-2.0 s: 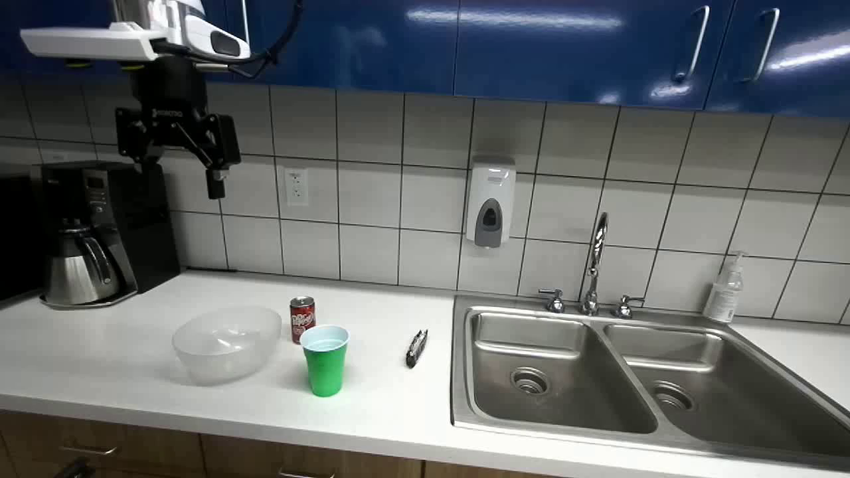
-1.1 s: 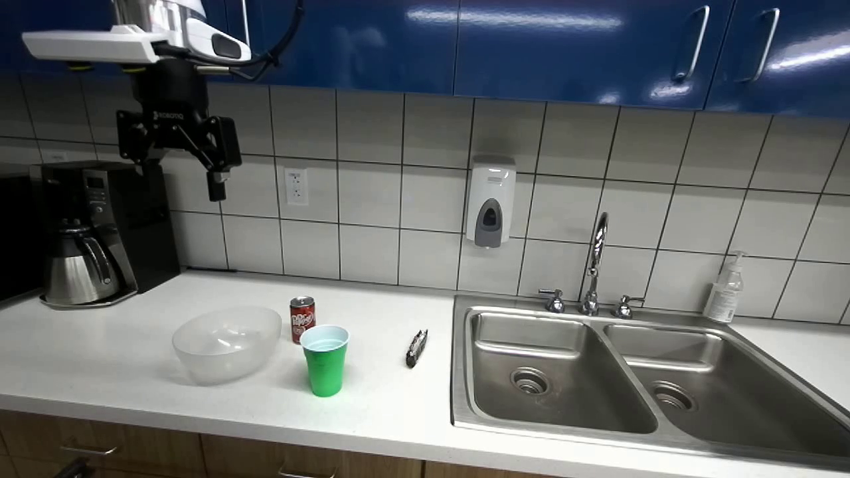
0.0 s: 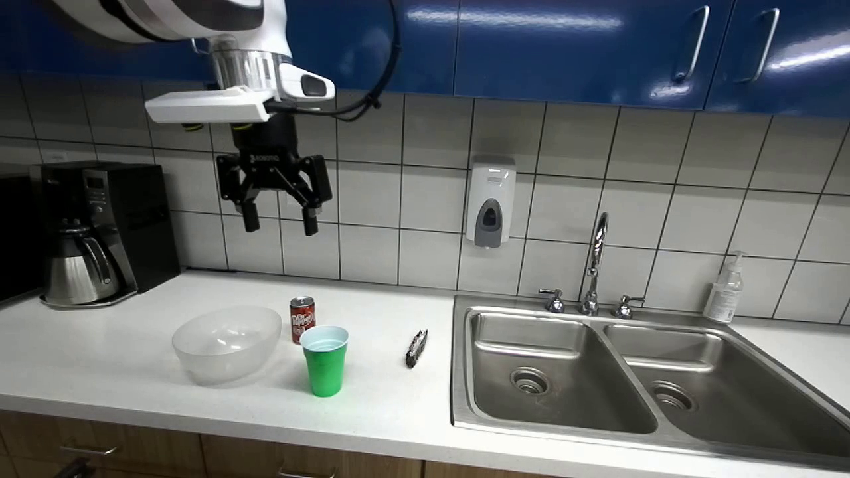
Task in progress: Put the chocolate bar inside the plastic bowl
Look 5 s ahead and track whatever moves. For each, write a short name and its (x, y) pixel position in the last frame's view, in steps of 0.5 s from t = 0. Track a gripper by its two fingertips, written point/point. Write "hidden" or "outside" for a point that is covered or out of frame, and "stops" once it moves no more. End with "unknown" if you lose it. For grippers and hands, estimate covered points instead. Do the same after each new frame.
gripper: (312, 232)/(256, 231) (364, 254)/(310, 251) (401, 270)/(348, 270) (427, 291)/(378, 290) (437, 306)/(391, 306) (434, 308)/(391, 308) (439, 322)/(399, 318) (437, 329)/(400, 323) (438, 342)/(404, 334) (439, 347)/(406, 338) (437, 350)/(407, 341)

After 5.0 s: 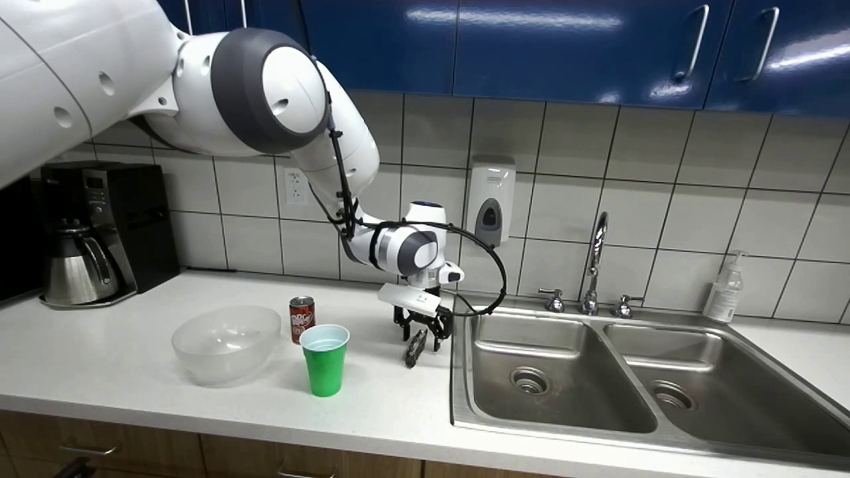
dark wrapped chocolate bar: (417, 348) (418, 349) (420, 345) (422, 323) (402, 311) (373, 304) (327, 303) (277, 298) (237, 293) (225, 299) (228, 313)
gripper: (437, 350)/(407, 341) (427, 352)/(416, 348) (429, 347)/(419, 344) (433, 324)/(422, 321) (419, 308)/(408, 305) (391, 305)/(378, 301) (343, 303)/(329, 301) (292, 297)/(277, 297) (249, 290)/(234, 290) (238, 297)/(223, 297) (240, 313)/(226, 314)

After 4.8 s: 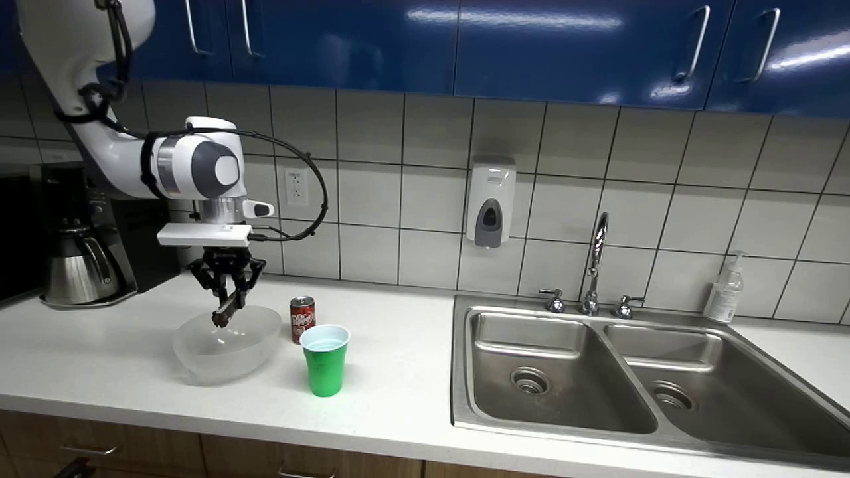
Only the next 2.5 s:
dark wrapped chocolate bar: (228, 308) (226, 322) (226, 337) (235, 354) stops
gripper: (241, 306)/(226, 307) (237, 323)/(222, 324) (235, 334)/(221, 335) (245, 331)/(212, 333) (251, 323)/(206, 325) (242, 307)/(194, 308)

